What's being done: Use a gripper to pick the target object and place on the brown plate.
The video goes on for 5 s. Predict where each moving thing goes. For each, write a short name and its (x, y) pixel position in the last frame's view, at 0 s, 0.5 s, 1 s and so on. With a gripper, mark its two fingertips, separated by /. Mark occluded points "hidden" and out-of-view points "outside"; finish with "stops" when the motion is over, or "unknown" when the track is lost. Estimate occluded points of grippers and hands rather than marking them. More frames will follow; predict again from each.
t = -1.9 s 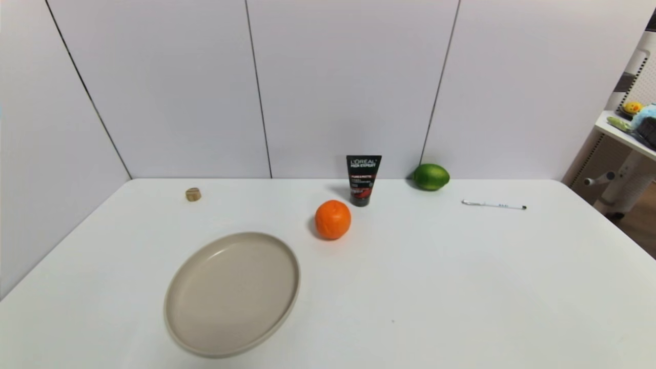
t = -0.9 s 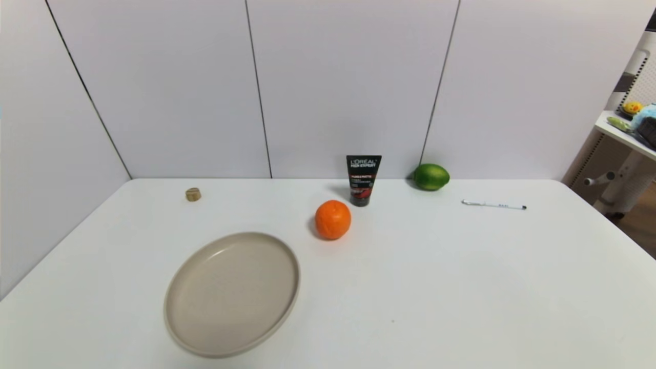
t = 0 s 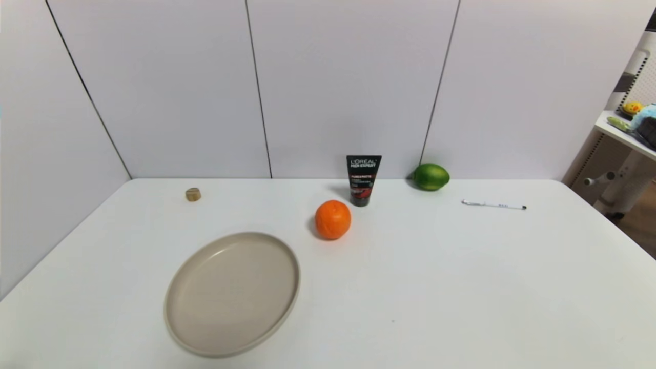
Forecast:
small wooden cylinder: (193, 194) (193, 194) (193, 194) (193, 194) (193, 194) (193, 194) (193, 194) (193, 194) (193, 193) (196, 192) (205, 202)
robot's left gripper: outside (9, 217)/(84, 225) (114, 157)/(166, 166) (154, 169)/(195, 177) (168, 182)/(205, 189) (175, 184)/(210, 190) (175, 186)/(210, 191) (181, 190)/(206, 194) (189, 191)/(199, 192) (189, 181)/(198, 182) (202, 201)/(212, 205)

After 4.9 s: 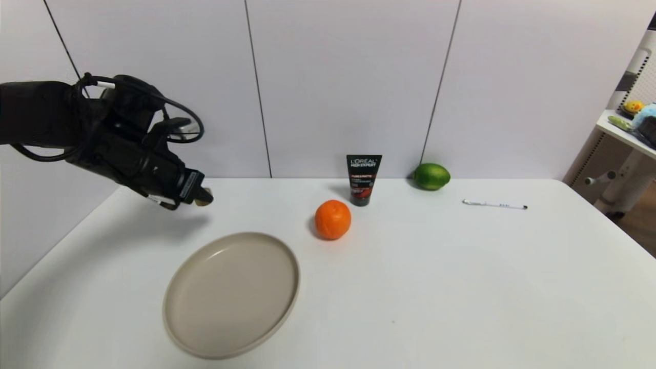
small wooden cylinder: (203, 197) (221, 239) (239, 280) (242, 286) (243, 287) (240, 291) stops
robot's left gripper: (199, 195)/(210, 198) (218, 255)/(228, 261) (236, 280)/(245, 288) (241, 282)/(250, 290) (239, 281)/(249, 289) (233, 282)/(251, 298) (219, 275)/(247, 302) (143, 252)/(181, 289) (12, 282)/(75, 320) outside outside

